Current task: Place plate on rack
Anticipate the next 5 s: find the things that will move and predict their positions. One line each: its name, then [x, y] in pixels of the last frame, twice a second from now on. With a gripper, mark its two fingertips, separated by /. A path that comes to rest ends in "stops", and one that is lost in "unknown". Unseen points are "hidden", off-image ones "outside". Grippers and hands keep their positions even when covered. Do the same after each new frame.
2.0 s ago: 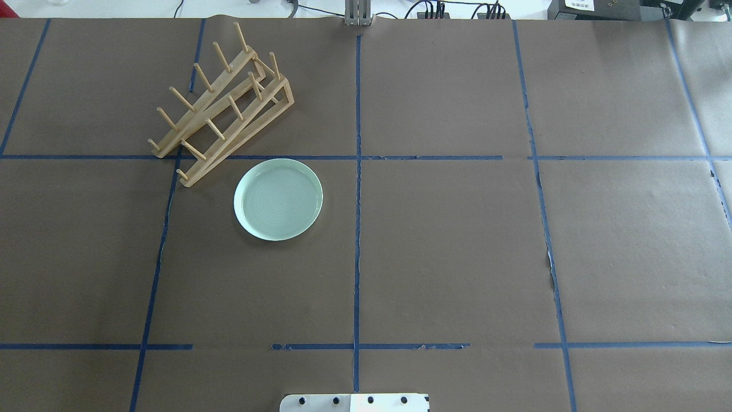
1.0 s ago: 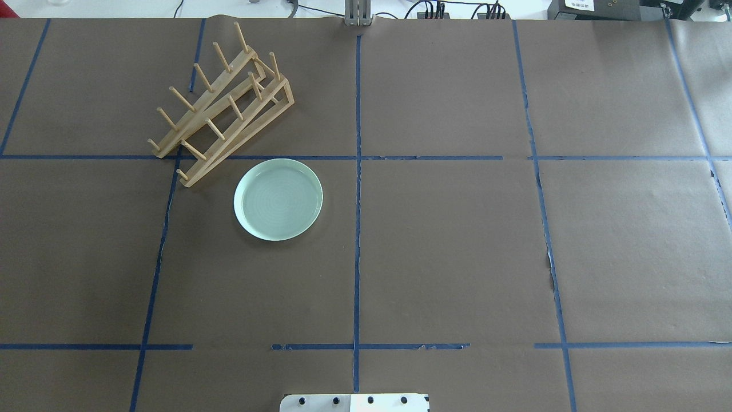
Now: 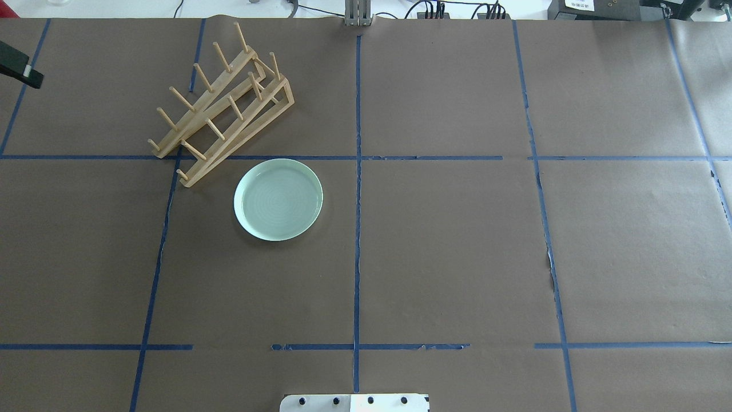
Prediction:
robot's left gripper: outside/[37, 82] [139, 113]/[191, 118] [257, 172]/[311, 174] [305, 202]/[354, 205] [311, 204]/[354, 208] [304, 200]/[345, 204] [301, 202]/[338, 205] [302, 204]/[331, 206] [310, 206]/[326, 207] [322, 206]/[323, 206] [322, 190]/[324, 190]

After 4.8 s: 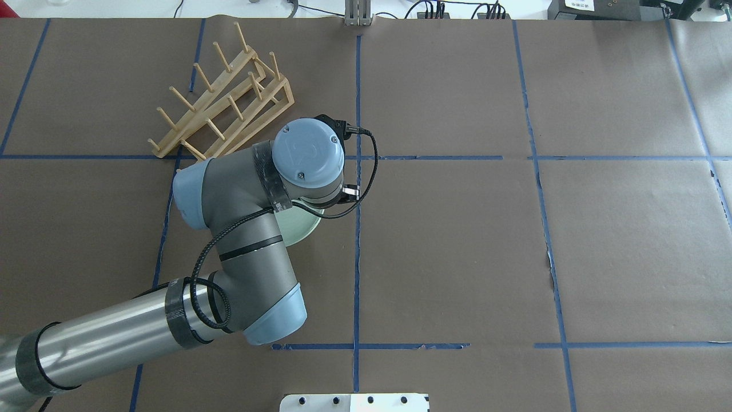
pale green plate: [278, 204] [264, 171] [257, 134] [252, 96] [251, 54] [247, 15] [216, 0] [220, 4] [224, 7] [232, 19] [240, 34]
robot's left gripper: [324, 200]/[325, 200] [316, 161]/[317, 161] [300, 96]/[302, 95] [274, 62]/[275, 61] [269, 4]/[269, 3] outside outside outside outside outside outside

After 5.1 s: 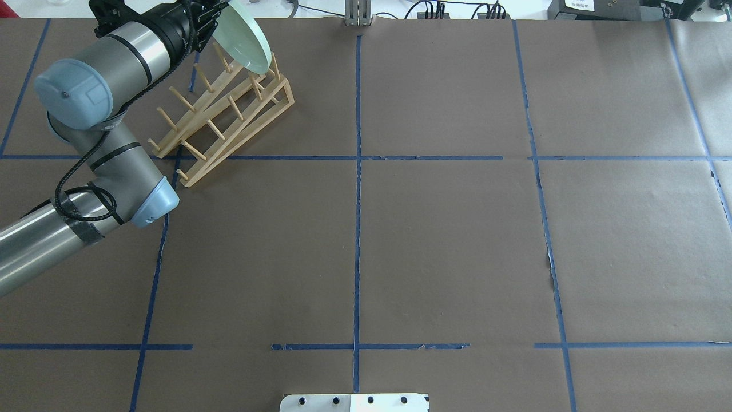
robot's left gripper: outside [232, 5]/[233, 4] [232, 11]/[234, 2] [224, 28]/outside [222, 26]/outside [208, 16]/outside [172, 23]/[209, 16] [109, 23]/[153, 32] [41, 19]/[88, 37] [16, 59]/[63, 71] outside

